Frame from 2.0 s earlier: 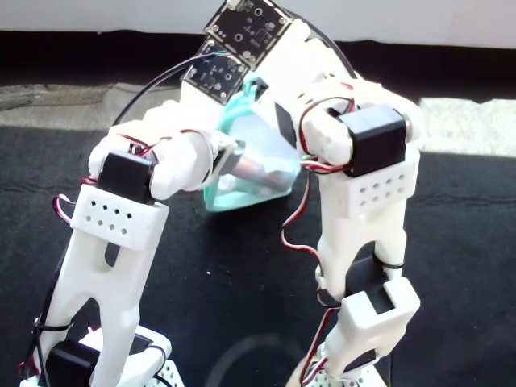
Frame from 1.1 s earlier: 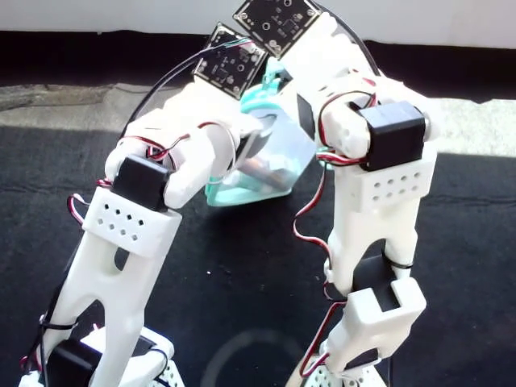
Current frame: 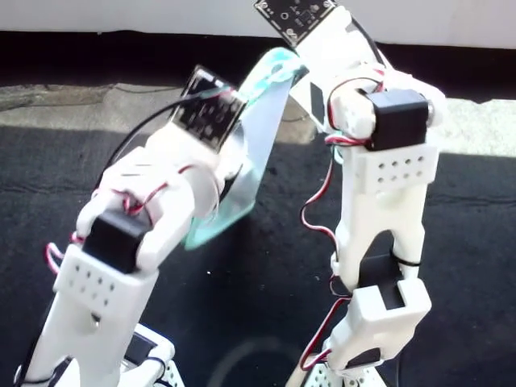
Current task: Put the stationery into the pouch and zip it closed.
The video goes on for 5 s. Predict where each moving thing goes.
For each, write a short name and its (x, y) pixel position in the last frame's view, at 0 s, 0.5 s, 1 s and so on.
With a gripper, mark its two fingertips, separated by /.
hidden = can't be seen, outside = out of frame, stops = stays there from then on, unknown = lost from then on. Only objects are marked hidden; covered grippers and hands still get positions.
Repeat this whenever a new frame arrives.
translucent mint zipper pouch: (235, 153) (212, 186) (218, 185) (220, 184) (217, 183) (214, 183) (214, 179) (215, 175) (215, 175) (216, 179) (216, 180)
left gripper: (244, 132)/(231, 127) (235, 132)/(223, 129) (250, 146)/(217, 132) (250, 141)/(209, 128) (241, 134)/(209, 125) (233, 133)/(216, 127) (229, 135)/(214, 129) (229, 139)/(206, 131) (230, 136)/(205, 126) (234, 133)/(213, 123) (231, 136)/(218, 130)
right gripper: (290, 85)/(298, 78) (281, 92)/(289, 85) (258, 99)/(265, 92) (246, 105)/(254, 98) (249, 105)/(256, 98) (255, 101)/(262, 94) (260, 98)/(267, 91) (264, 96)/(271, 88) (263, 98)/(271, 90) (258, 102)/(265, 95) (258, 102)/(265, 95)

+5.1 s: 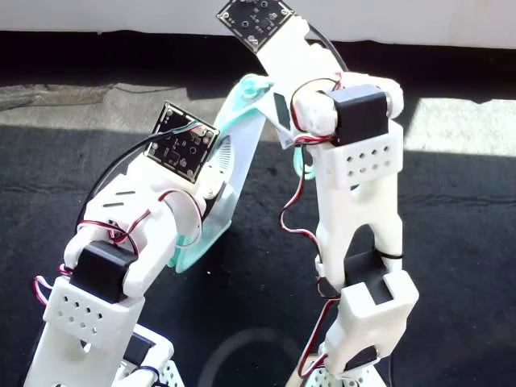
translucent mint zipper pouch: (215, 180) (214, 179) (212, 178) (215, 179) (218, 177) (220, 177) (212, 179) (188, 148) (189, 160) (191, 172) (197, 189)
left gripper: (229, 135)/(219, 131) (227, 139)/(218, 135) (214, 152)/(203, 148) (209, 165)/(199, 161) (208, 168)/(198, 164) (207, 169)/(198, 165) (196, 167)/(185, 163) (185, 113)/(176, 109) (218, 133)/(210, 129) (251, 153)/(244, 149) (234, 162)/(224, 158)
right gripper: (258, 102)/(265, 95) (256, 97)/(264, 90) (261, 94)/(268, 87) (276, 84)/(283, 77) (279, 81)/(286, 75) (285, 84)/(292, 77) (294, 76)/(310, 64) (318, 59)/(347, 50) (346, 120)/(373, 115) (374, 180)/(399, 180) (377, 210)/(399, 209)

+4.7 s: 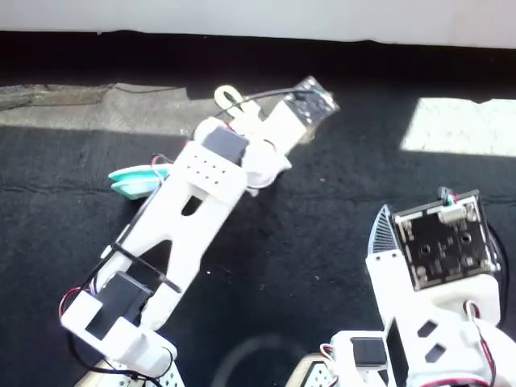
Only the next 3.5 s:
translucent mint zipper pouch: (191, 177) (201, 198) (211, 220) (214, 228) stops
left gripper: (264, 161)/(257, 157) (213, 163)/(201, 158) (162, 165)/(145, 159) (139, 182)/(123, 177) (135, 209)/(123, 207) (131, 237)/(123, 237) (137, 239)/(128, 238) (142, 239)/(134, 237)
right gripper: (385, 205)/(410, 206) (371, 214)/(392, 211) (357, 224)/(375, 217) (346, 236)/(362, 229) (336, 251)/(350, 244) (327, 265)/(339, 260) (345, 262)/(357, 260) (360, 260)/(372, 260)

